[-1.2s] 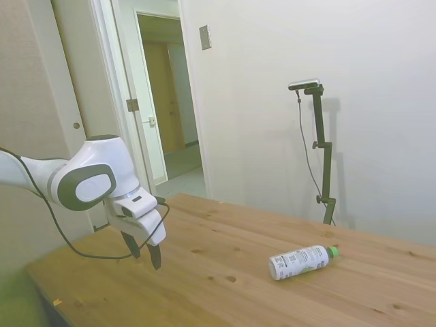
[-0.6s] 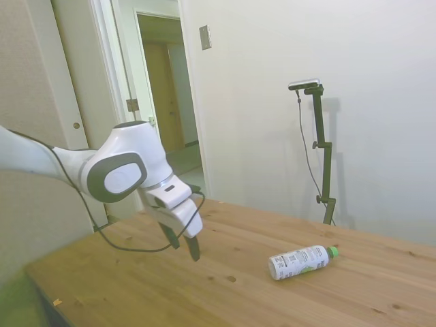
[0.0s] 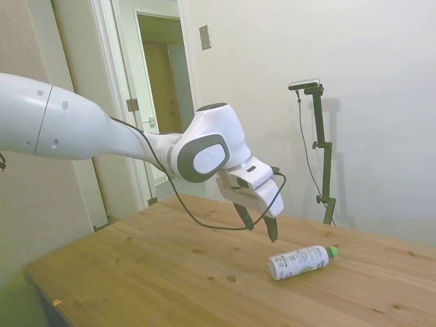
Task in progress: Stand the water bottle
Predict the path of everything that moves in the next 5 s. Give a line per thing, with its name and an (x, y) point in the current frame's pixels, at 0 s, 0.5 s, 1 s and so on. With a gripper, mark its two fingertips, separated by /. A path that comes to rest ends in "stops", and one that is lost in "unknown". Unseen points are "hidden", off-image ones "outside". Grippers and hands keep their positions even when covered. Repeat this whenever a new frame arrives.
white water bottle with green cap: (302, 262) (302, 262) (302, 262) (302, 262) (302, 262) (300, 260) (295, 256) (288, 234) (275, 223) (263, 216) (261, 215)
gripper: (274, 238)/(253, 228) (311, 238)/(289, 227) (338, 244)/(316, 232) (340, 257)/(319, 245) (341, 262)/(320, 249) (335, 261)/(323, 253) (325, 249)/(320, 245) (309, 206)/(305, 204) (288, 199)/(285, 196) (272, 187)/(269, 185) (268, 194)/(266, 191)

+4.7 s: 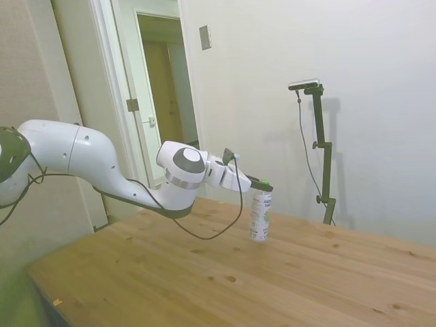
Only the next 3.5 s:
gripper: (269, 189)/(266, 187) (270, 195)/(268, 193) (269, 195)/(267, 193) (268, 196)/(263, 190) (263, 176)/(253, 170) (240, 190)/(226, 185) (221, 204)/(204, 199) (219, 219)/(200, 213)

